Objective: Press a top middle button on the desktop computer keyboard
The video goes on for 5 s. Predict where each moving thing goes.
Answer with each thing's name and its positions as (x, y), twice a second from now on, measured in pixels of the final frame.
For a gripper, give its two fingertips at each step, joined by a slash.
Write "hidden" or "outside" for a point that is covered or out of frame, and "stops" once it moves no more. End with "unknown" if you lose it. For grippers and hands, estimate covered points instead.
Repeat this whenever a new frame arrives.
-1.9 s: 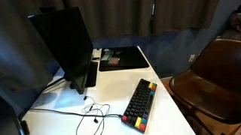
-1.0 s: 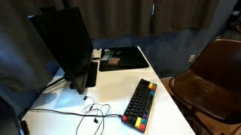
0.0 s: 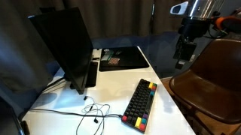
gripper: (175, 59)/(177, 68) (175, 57)/(177, 66) (168, 67)/(169, 76) (157, 78)/(157, 84) (149, 85)/(149, 86) (145, 88)/(145, 88) (143, 89)/(143, 89) (142, 88)/(142, 88) (142, 89)/(142, 89) stops

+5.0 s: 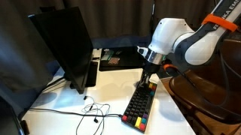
gripper: (140, 89)/(140, 89) (140, 88)/(140, 88) (140, 89)/(140, 89) (140, 89)/(140, 89) (140, 90)/(140, 90) (140, 90)/(140, 90) (140, 90)/(140, 90) (141, 90)/(141, 90) (141, 91)/(141, 91) (140, 90)/(140, 90) (139, 82)/(138, 87)

